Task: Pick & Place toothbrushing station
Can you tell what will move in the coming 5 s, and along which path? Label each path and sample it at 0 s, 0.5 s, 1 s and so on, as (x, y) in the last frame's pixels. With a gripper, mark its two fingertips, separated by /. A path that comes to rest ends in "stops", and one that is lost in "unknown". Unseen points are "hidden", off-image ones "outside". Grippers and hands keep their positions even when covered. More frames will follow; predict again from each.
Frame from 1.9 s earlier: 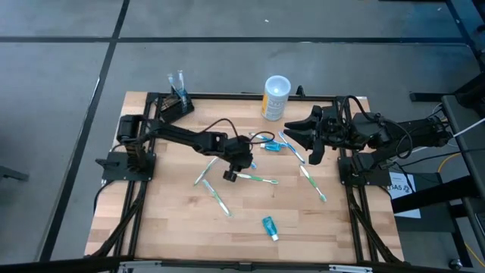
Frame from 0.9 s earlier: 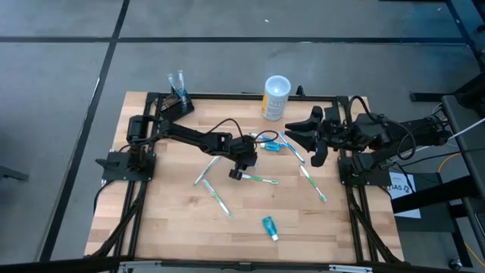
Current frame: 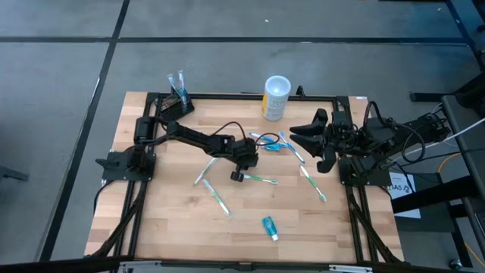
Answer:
blue and white toothbrush: (238, 158) (246, 136) (230, 95) (199, 74) (182, 75) (175, 77) (175, 79) (179, 83) (180, 90) (182, 93) (183, 95)
robot's left gripper: (253, 164)/(253, 165) (263, 151)/(263, 152) (238, 79)/(238, 80) (202, 62)/(202, 62) (168, 68)/(169, 68) (166, 65)/(166, 65) (171, 65)/(171, 65) (175, 69)/(176, 69) (181, 78)/(181, 78) (183, 84)/(183, 84) (183, 80)/(186, 80)
robot's right gripper: (290, 136)/(289, 130) (290, 136)/(290, 130) (300, 137)/(300, 130) (307, 133)/(307, 126) (307, 132)/(308, 125) (308, 130)/(308, 124) (309, 126)/(309, 120) stops

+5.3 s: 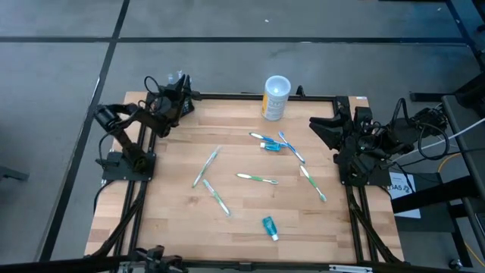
robot's left gripper: (186, 75)/(189, 75) (183, 81)/(187, 83) (185, 82)/(190, 84) (187, 75)/(194, 79) (183, 83)/(188, 89) (187, 81)/(193, 87) (188, 80)/(191, 83) (190, 82)/(190, 82) (191, 80)/(194, 82) stops
robot's right gripper: (310, 125)/(310, 120) (310, 125)/(310, 120) (313, 122)/(313, 116) (322, 116)/(321, 109) (324, 115)/(323, 108) (326, 113)/(325, 106) stops

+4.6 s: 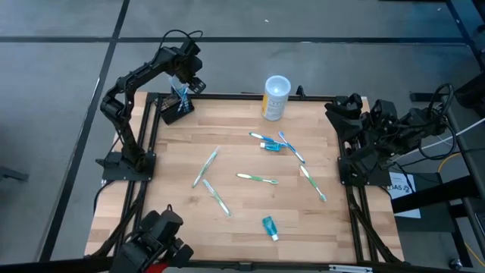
robot's left gripper: (190, 81)/(196, 86) (191, 83)/(194, 85) (192, 84)/(192, 84) (189, 67)/(190, 67) (185, 65)/(186, 65) (177, 76)/(177, 76) (177, 77)/(177, 77) (179, 81)/(180, 81) (180, 82)/(181, 82) (175, 76)/(181, 77) (201, 92)/(205, 97)

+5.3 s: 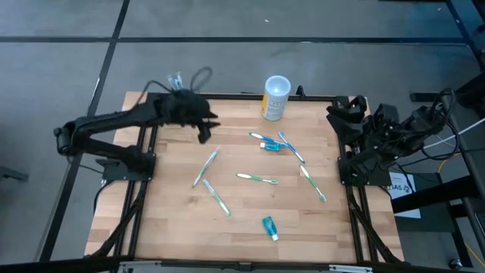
robot's left gripper: (218, 118)/(221, 124) (240, 137)/(242, 143) (248, 140)/(248, 144) (252, 132)/(252, 138) stops

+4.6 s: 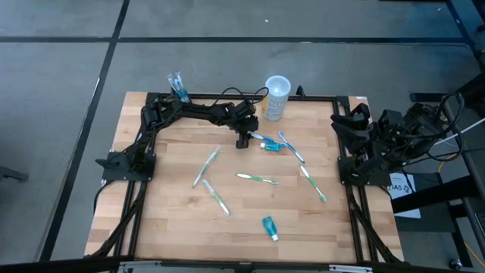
blue and white toothbrush: (268, 140) (265, 139) (262, 138) (259, 139) (256, 141) (257, 141) (258, 140) (258, 140) (257, 140) (245, 138) (227, 135)
robot's left gripper: (254, 132)/(254, 138) (252, 133)/(251, 138) (248, 138)/(248, 138) (234, 144)/(234, 144) (210, 141)/(210, 141) (234, 146)/(234, 149) (256, 140)/(256, 147) (255, 138)/(255, 144) (253, 141)/(254, 144) (238, 143)/(238, 143) (234, 131)/(234, 135)
robot's right gripper: (333, 124)/(332, 117) (333, 124)/(332, 117) (333, 126)/(332, 119) (331, 133)/(330, 125) (333, 131)/(332, 123) (339, 125)/(338, 117) (341, 125)/(340, 117) (342, 126)/(341, 117) (343, 127)/(342, 118) (341, 129)/(340, 120) (339, 132)/(338, 123)

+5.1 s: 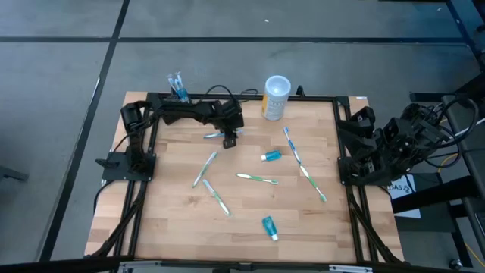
blue and white toothbrush: (224, 134) (224, 133) (221, 134) (221, 133) (217, 105) (194, 89) (178, 83) (180, 85) (180, 88) (180, 91) (180, 93)
robot's left gripper: (237, 131)/(238, 137) (242, 128)/(243, 135) (240, 132)/(241, 137) (241, 132)/(241, 132) (232, 76)/(232, 76) (195, 65)/(195, 65) (172, 67)/(172, 68) (180, 68)/(180, 68) (184, 73)/(186, 74) (184, 76)/(190, 79) (223, 100)/(225, 107)
robot's right gripper: (339, 131)/(338, 122) (340, 131)/(338, 122) (340, 130)/(339, 122) (340, 130)/(339, 121) (340, 130)/(339, 121) (347, 141)/(344, 131) (345, 148)/(343, 137) (344, 148)/(342, 137) (342, 150)/(340, 139) (338, 158)/(337, 146) (342, 149)/(341, 138)

